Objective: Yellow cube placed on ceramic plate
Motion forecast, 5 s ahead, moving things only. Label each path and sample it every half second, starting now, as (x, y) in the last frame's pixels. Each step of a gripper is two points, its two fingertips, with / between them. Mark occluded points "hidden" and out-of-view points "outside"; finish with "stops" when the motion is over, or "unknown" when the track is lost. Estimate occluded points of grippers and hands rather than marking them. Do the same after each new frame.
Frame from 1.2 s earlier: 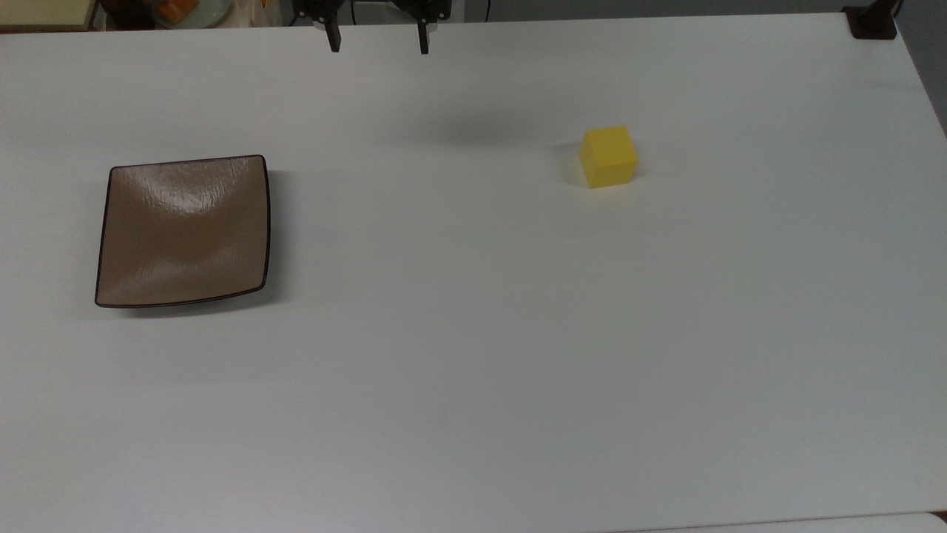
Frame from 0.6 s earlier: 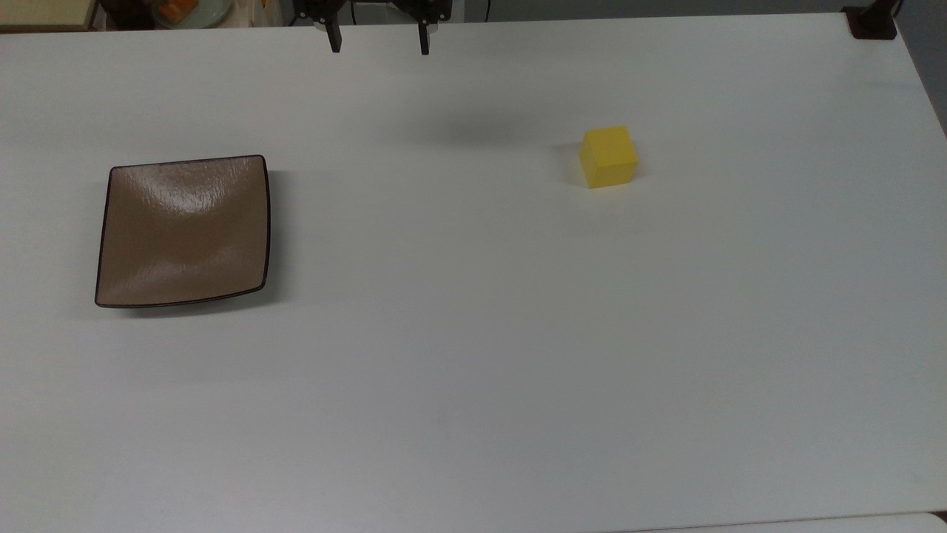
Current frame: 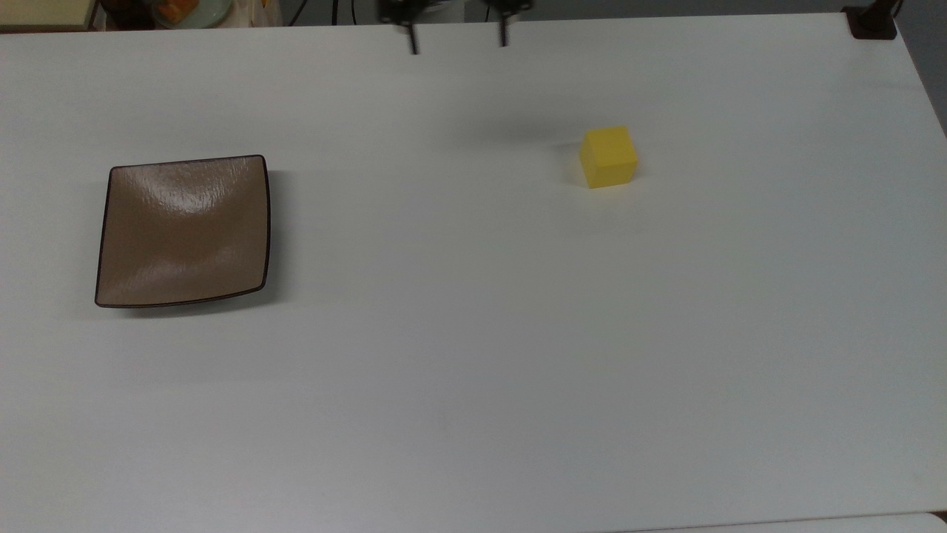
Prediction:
yellow cube: (608, 157) (608, 157) (608, 157) (608, 157) (608, 157) (608, 157) (608, 157) (608, 157) (607, 158) (598, 152) (541, 97)
gripper: (416, 48)/(497, 41) (562, 22)/(639, 7) (608, 30)/(680, 17) (607, 91)/(673, 80) (597, 123)/(658, 116) (591, 144)/(650, 137) (587, 150)/(645, 143) (582, 158)/(638, 151) (589, 162)/(626, 157) (584, 161)/(621, 157) (527, 96)/(570, 88)

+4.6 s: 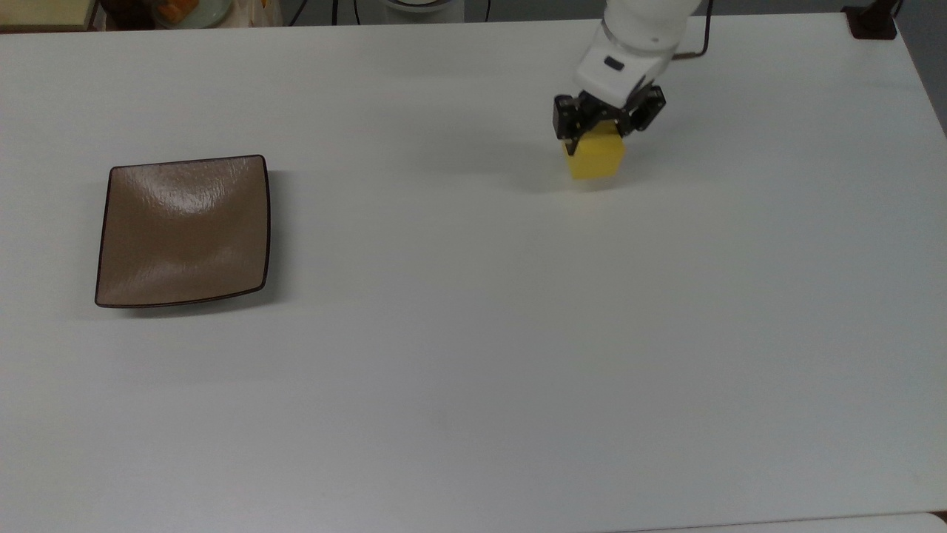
yellow cube: (593, 148) (522, 78) (408, 75) (297, 84) (213, 156) (203, 200) (201, 228) (194, 236) stops
gripper: (574, 150)/(612, 146) (497, 80)/(542, 71) (389, 72)/(436, 62) (270, 91)/(319, 80) (190, 162)/(239, 152) (179, 208)/(225, 196) (177, 235)/(221, 224) (171, 245)/(217, 235) (144, 238)/(216, 226) (155, 134)/(237, 134) (224, 17)/(308, 26)

